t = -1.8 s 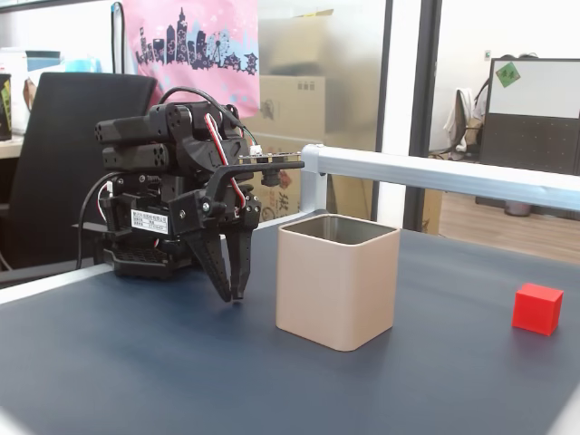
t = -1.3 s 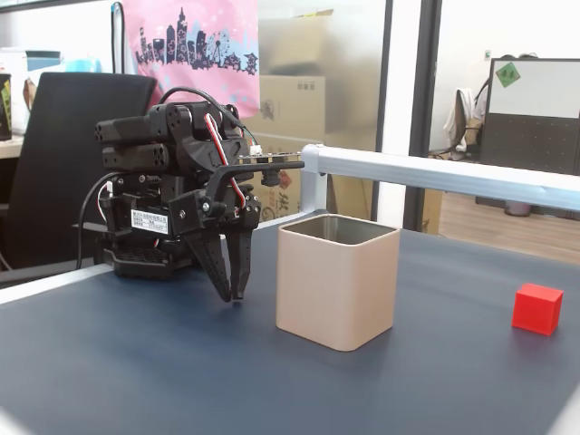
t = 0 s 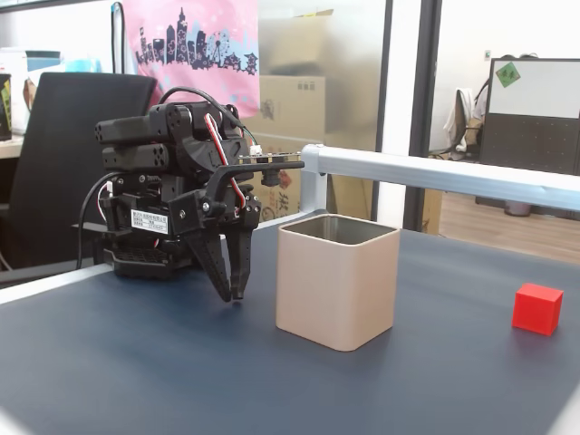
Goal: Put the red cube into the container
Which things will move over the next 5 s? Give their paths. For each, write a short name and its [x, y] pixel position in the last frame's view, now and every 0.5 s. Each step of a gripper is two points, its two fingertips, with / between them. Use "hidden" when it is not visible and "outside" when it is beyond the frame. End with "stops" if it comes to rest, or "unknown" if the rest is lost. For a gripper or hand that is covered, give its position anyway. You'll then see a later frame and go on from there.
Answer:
gripper: [231, 297]/[231, 297] [231, 298]/[233, 298] [255, 290]/[256, 290] [294, 252]/[295, 252] [340, 194]/[341, 194] [406, 172]/[409, 170] [479, 187]/[516, 172] [507, 251]/[578, 240] [532, 294]/outside [538, 306]/outside [538, 315]/outside

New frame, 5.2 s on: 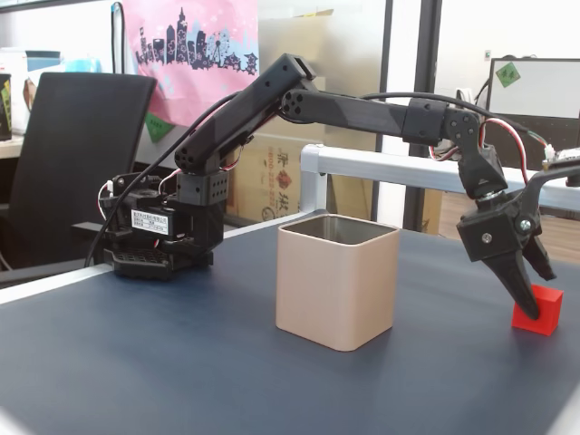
red cube: [537, 309] [538, 309] [534, 304] [467, 259] [399, 214] [356, 192] [348, 202] [343, 209] hidden hidden hidden
gripper: [539, 317]/outside [541, 317]/[564, 315] [535, 314]/[558, 312] [509, 216]/[533, 207] [396, 193]/[414, 183] [355, 203]/[371, 194] [347, 214]/[361, 206] [344, 216]/[359, 208] [343, 219]/[369, 204] [344, 217]/[377, 197] [323, 208]/[323, 208]

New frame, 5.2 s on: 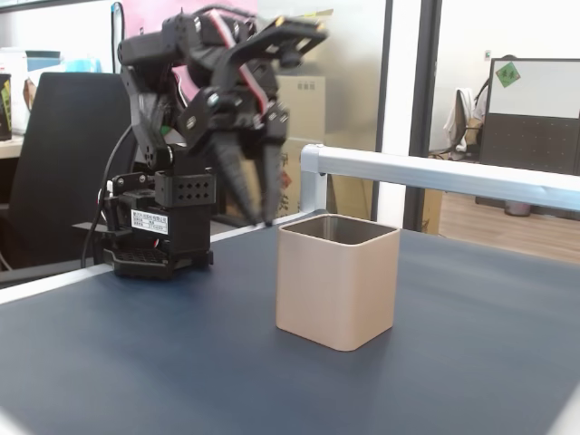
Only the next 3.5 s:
gripper: [279, 227]/[279, 227] [237, 284]/[237, 284] [266, 294]/[266, 293] [258, 294]/[258, 294] [240, 295]/[241, 295] [235, 296]/[236, 296] stops

